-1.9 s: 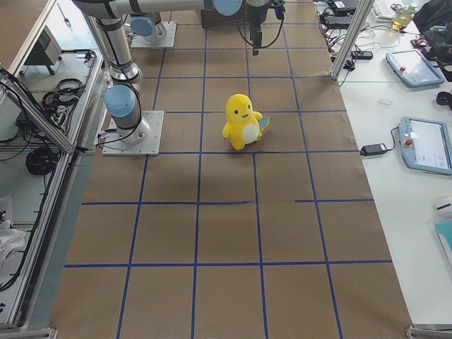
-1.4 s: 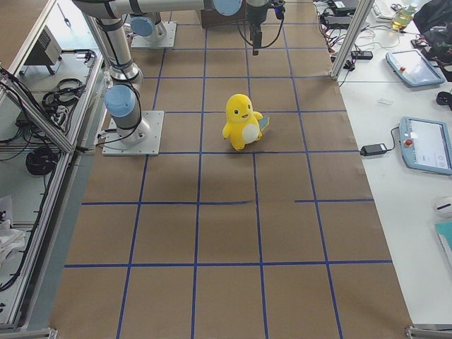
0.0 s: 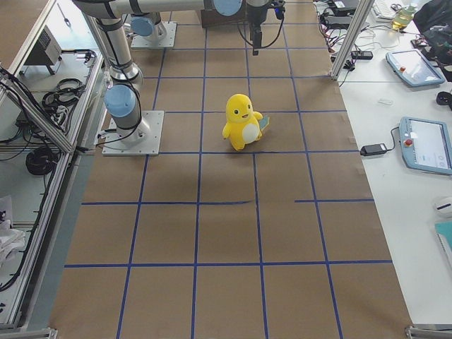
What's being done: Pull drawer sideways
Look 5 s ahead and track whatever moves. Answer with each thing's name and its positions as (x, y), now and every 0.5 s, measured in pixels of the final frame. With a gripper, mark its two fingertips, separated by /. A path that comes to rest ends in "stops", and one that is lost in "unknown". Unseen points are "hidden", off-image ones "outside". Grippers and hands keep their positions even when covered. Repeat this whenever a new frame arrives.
left gripper: outside (253, 5)/(253, 3) (252, 9)/(252, 6) (251, 12)/(251, 9) (250, 14)/(250, 12) (248, 16)/(248, 13) (247, 16)/(247, 14) stops

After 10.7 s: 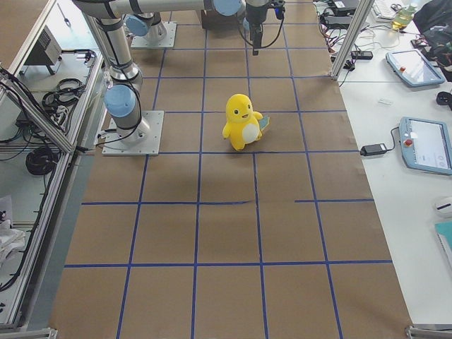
left gripper: (249, 17)/(249, 14) (250, 17)/(250, 14) (251, 17)/(251, 14) (252, 17)/(252, 14) (253, 15)/(253, 12) (253, 13)/(253, 11) (253, 11)/(253, 9) (254, 7)/(254, 5) (254, 4)/(254, 1) outside outside

